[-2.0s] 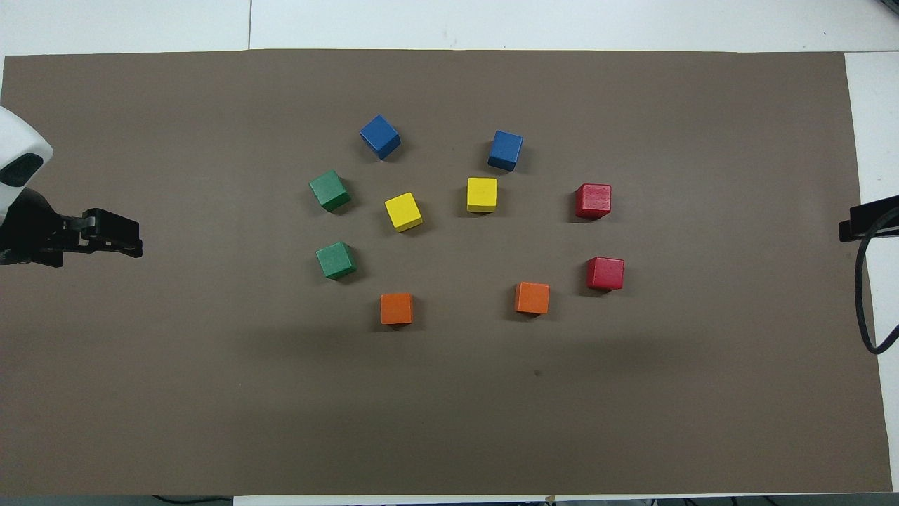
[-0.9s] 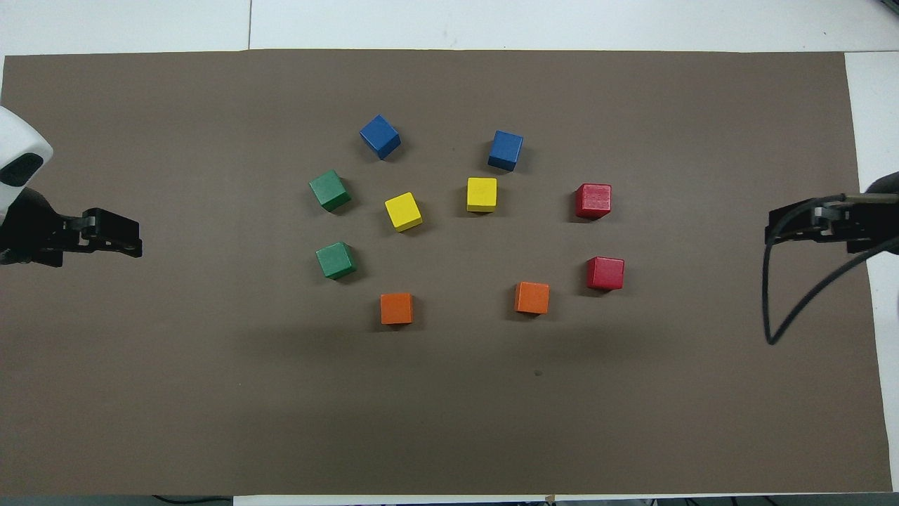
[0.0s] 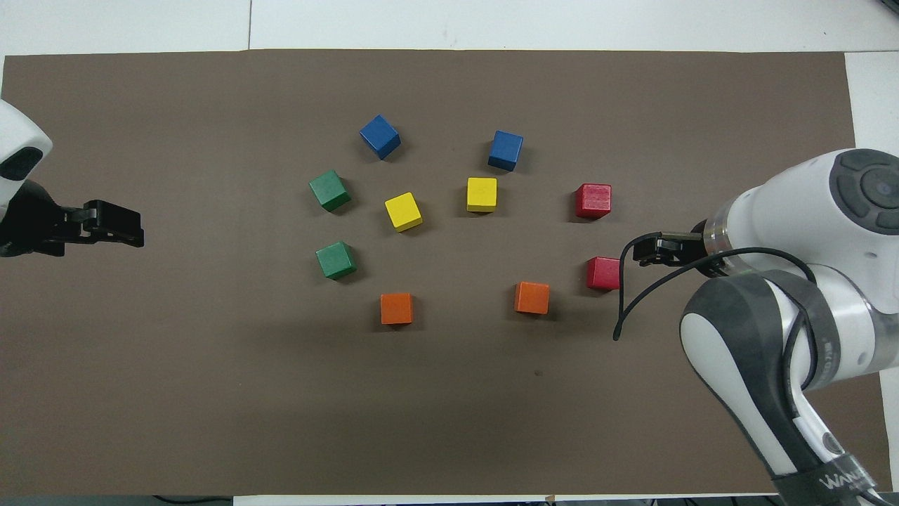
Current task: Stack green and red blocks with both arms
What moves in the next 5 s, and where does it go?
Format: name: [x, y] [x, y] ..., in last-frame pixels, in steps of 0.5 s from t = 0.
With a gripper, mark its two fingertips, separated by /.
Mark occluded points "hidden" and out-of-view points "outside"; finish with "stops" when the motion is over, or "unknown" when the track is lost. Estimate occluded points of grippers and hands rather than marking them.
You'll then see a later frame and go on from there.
green block: [336, 260] [336, 260] [336, 260] [336, 260] [336, 260] [337, 261] [337, 261] [332, 259] [293, 248] [195, 228] [175, 226]
red block: [605, 274] [605, 274] [605, 274] [605, 274] [605, 274] [605, 274] [605, 274] [607, 275] [626, 269] [688, 243] [708, 234]
robot's left gripper: [136, 237]/[60, 247] [156, 224]/[84, 233] [259, 209]/[198, 217] [328, 216]/[272, 229] [341, 235]/[291, 252] [354, 243]/[307, 264] [357, 250]/[310, 270] [360, 254]/[318, 272] [311, 236]/[282, 243] [197, 220]/[166, 220] [187, 224]/[158, 225]
robot's right gripper: [705, 268]/[644, 259] [663, 259]/[608, 249] [645, 254]/[594, 243] [636, 252]/[585, 241] [629, 272]/[579, 262] [631, 280]/[581, 270] [634, 280]/[585, 270] [635, 280]/[591, 270] [625, 277]/[597, 271] [701, 242]/[671, 240] [730, 233]/[701, 233]

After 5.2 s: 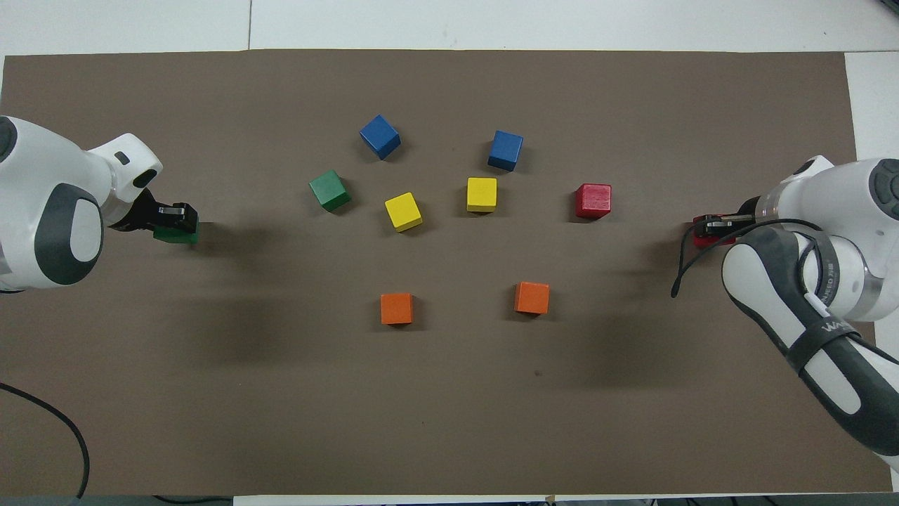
green block: [176, 228] [186, 229] [194, 231] [195, 231] [195, 231] hidden [195, 231] stops
robot's left gripper: [189, 225]/[160, 225] [198, 223]/[170, 227] [204, 227]/[177, 230] [207, 216]/[161, 221] [259, 188]/[209, 204] [323, 165]/[277, 190] [334, 158]/[291, 185] [346, 169]/[305, 197] [347, 170]/[307, 197] [348, 172]/[309, 198] [332, 183]/[308, 197]
robot's right gripper: [728, 231]/[699, 231] [725, 230]/[697, 229] [724, 229]/[696, 229] [723, 230]/[694, 230] [735, 219]/[685, 220] [690, 185]/[635, 185] [639, 178]/[586, 175] [629, 171]/[578, 168] [624, 182]/[574, 179] [619, 190]/[571, 187] [614, 198]/[571, 196]

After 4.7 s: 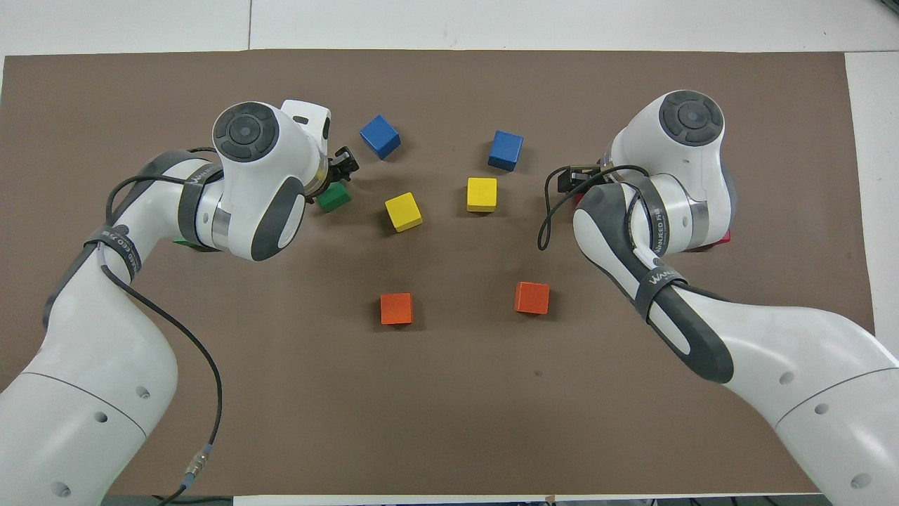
green block: [332, 194] [298, 195] [183, 198] [171, 211] [168, 219] [168, 223] [173, 226] stops
red block: hidden hidden hidden [695, 193] [722, 213] [722, 223] [735, 223] [735, 225] [729, 222] stops
robot's left gripper: [343, 175]/[310, 196] [313, 182]/[286, 193] [198, 188]/[166, 190] [190, 201]/[160, 201] [186, 211]/[157, 211] [184, 213]/[155, 214] [191, 217]/[161, 218] [192, 218]/[162, 219] [192, 219]/[162, 220] [192, 219]/[162, 220] [200, 219]/[149, 220]
robot's right gripper: [618, 194]/[570, 192] [605, 198]/[577, 197] [634, 191]/[605, 189] [710, 189]/[679, 186] [737, 209]/[706, 206] [734, 220]/[703, 216] [751, 219]/[720, 216] [749, 222]/[719, 219] [743, 219]/[713, 216] [742, 219]/[713, 216] [735, 218]/[705, 217]

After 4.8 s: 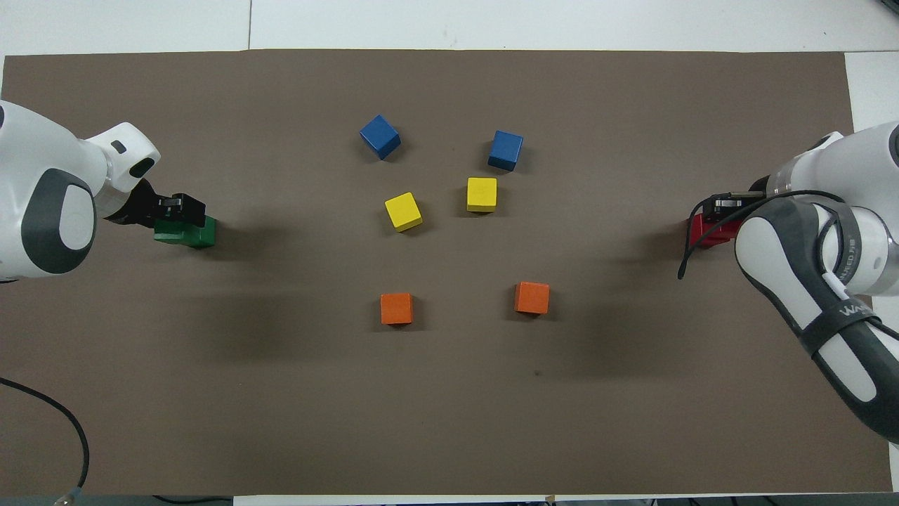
robot's left gripper: [197, 219]/[154, 221] [192, 212]/[139, 214] [153, 220]/[93, 222] [132, 235]/[66, 237] [125, 237]/[55, 237] [130, 239]/[61, 238] [132, 240]/[63, 238] [130, 239]/[60, 237] [121, 229]/[49, 228] [113, 225]/[38, 223] [117, 221]/[42, 217]
robot's right gripper: [738, 219]/[708, 217] [734, 218]/[705, 216] [733, 221]/[703, 219] [733, 221]/[703, 219] [733, 221]/[704, 219] [734, 221]/[704, 219] [748, 221]/[697, 218] [746, 208]/[693, 206] [779, 201]/[717, 200] [828, 219]/[756, 217] [862, 232]/[783, 231]

